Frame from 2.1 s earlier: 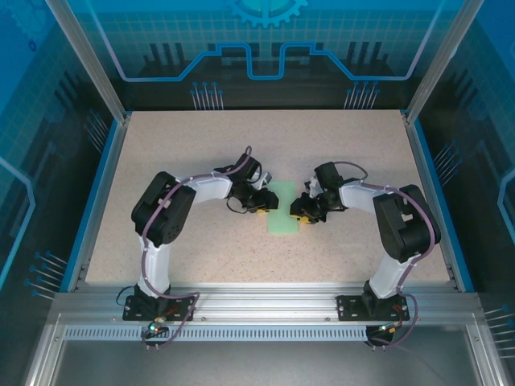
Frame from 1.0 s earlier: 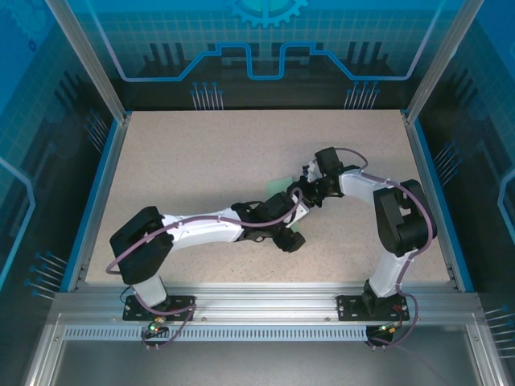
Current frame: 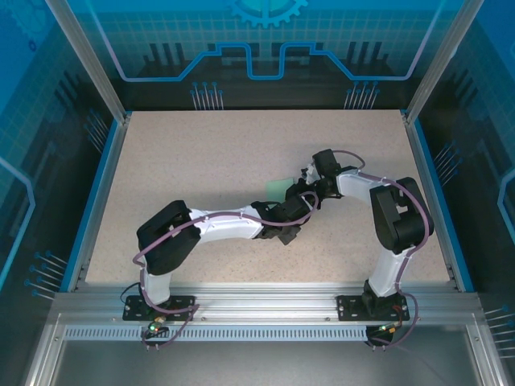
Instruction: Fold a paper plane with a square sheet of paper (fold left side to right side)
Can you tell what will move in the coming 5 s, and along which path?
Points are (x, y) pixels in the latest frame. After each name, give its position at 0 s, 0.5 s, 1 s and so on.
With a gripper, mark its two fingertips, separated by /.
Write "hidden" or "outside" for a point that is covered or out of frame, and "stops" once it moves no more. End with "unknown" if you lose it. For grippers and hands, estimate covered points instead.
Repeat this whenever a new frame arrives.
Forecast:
robot's left gripper: (286, 222)/(291, 228) (285, 221)/(286, 222) (278, 217)/(279, 217) (275, 214)/(276, 215) (274, 213)/(274, 214) stops
robot's right gripper: (285, 201)/(291, 205) (286, 200)/(292, 204) (299, 200)/(303, 201) (295, 225)/(295, 225) (295, 226)/(296, 227) (297, 226)/(297, 226) (297, 226)/(297, 226) (297, 226)/(297, 226) (297, 226)/(297, 226) (296, 226)/(297, 226) (289, 210)/(289, 210)

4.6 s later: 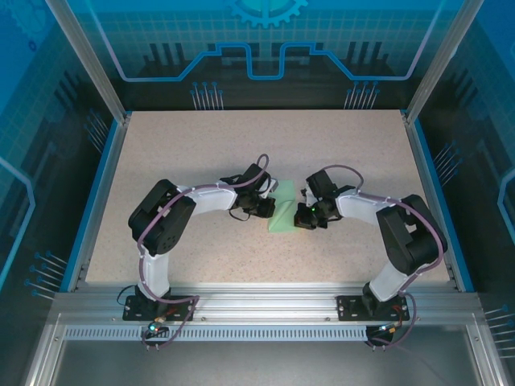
robot's left gripper: (270, 213)/(271, 213) (271, 213)/(272, 213) (271, 213)/(272, 213) (271, 213)/(272, 213) (271, 213)/(272, 213) (271, 212)/(273, 213) (266, 209)/(272, 210) (275, 222)/(280, 223) (276, 225)/(280, 226) (274, 226)/(278, 227) (275, 227)/(276, 227)
robot's right gripper: (296, 225)/(297, 225) (286, 209)/(286, 209) (279, 205)/(280, 206) (280, 209)/(280, 209) (282, 211)/(283, 211) stops

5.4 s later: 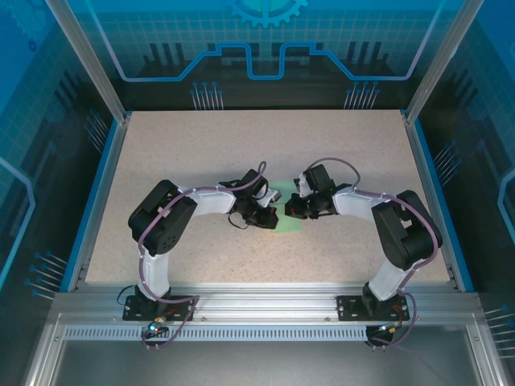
robot's right gripper: (286, 213)/(286, 213) (282, 217)/(282, 217) (282, 219)/(282, 219) (284, 216)/(284, 216) (292, 209)/(293, 209) (299, 203)/(299, 203) (299, 200)/(299, 200) (285, 213)/(285, 213) stops

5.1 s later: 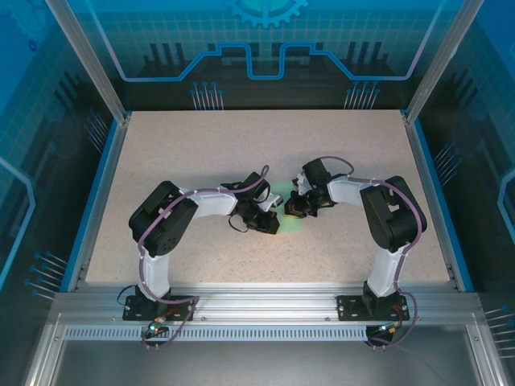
light green paper sheet: (284, 207) (284, 207) (284, 207) (284, 206) (284, 206) (283, 205) (284, 203) (285, 199) (294, 184) (295, 154) (284, 148)
robot's left gripper: (276, 233)/(277, 233) (272, 236)/(274, 237) (258, 208)/(268, 209) (268, 208)/(277, 207) (274, 207)/(276, 207) (271, 207)/(273, 207) (268, 205)/(273, 205) (239, 193)/(258, 191) (235, 184)/(249, 180) (242, 174)/(250, 173) (261, 170)/(268, 168)
robot's right gripper: (285, 215)/(286, 215) (285, 215)/(286, 215) (284, 207)/(290, 208) (295, 204)/(309, 207) (292, 209)/(308, 212) (282, 209)/(294, 213) (278, 209)/(281, 210) (279, 204)/(280, 204) (291, 183)/(291, 183) (295, 160)/(295, 160) (283, 156)/(283, 156)

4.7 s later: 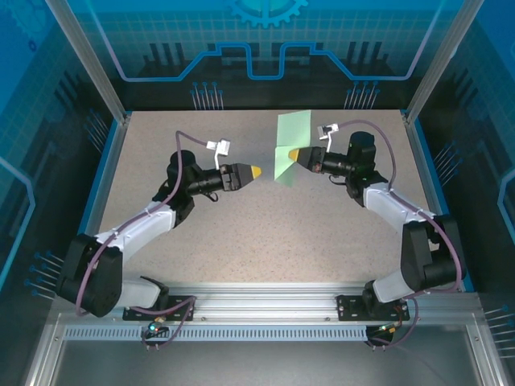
light green paper sheet: (291, 147) (279, 148) (278, 147) (277, 155) (277, 163) (260, 178) (249, 193) (255, 200) (266, 203) stops
robot's left gripper: (253, 171)/(260, 171) (266, 171)/(273, 169) (272, 171)/(275, 169) (273, 170)/(274, 170) (272, 180)/(272, 180) (255, 196)/(256, 196) (241, 205)/(242, 205) (262, 213)/(268, 216) (275, 211)/(288, 213) (241, 192)/(256, 188) (235, 203)/(249, 195)
robot's right gripper: (291, 155)/(291, 155) (279, 156)/(279, 156) (277, 154)/(277, 154) (278, 158)/(278, 158) (289, 162)/(294, 166) (330, 186)/(351, 196) (334, 194)/(357, 205) (330, 199)/(351, 211) (325, 203)/(343, 215) (304, 204)/(321, 210) (286, 191)/(302, 195)

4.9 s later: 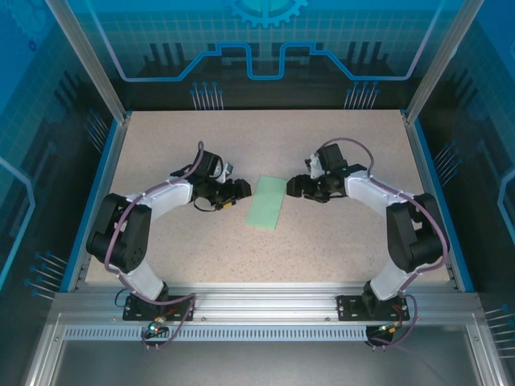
robot's left gripper: (235, 202)/(250, 195) (237, 204)/(251, 195) (241, 209)/(254, 200) (249, 208)/(260, 200) (251, 210)/(262, 203) (249, 202)/(262, 196) (250, 207)/(263, 202) (253, 207)/(264, 203) (257, 206)/(258, 206) stops
robot's right gripper: (289, 192)/(305, 196) (275, 186)/(292, 189) (268, 184)/(283, 187) (267, 185)/(281, 187) (268, 185)/(281, 187) (267, 185)/(280, 186) (267, 185)/(280, 186) (267, 185)/(280, 186) (266, 185)/(281, 186) (278, 183)/(296, 180) (267, 242)/(286, 225)

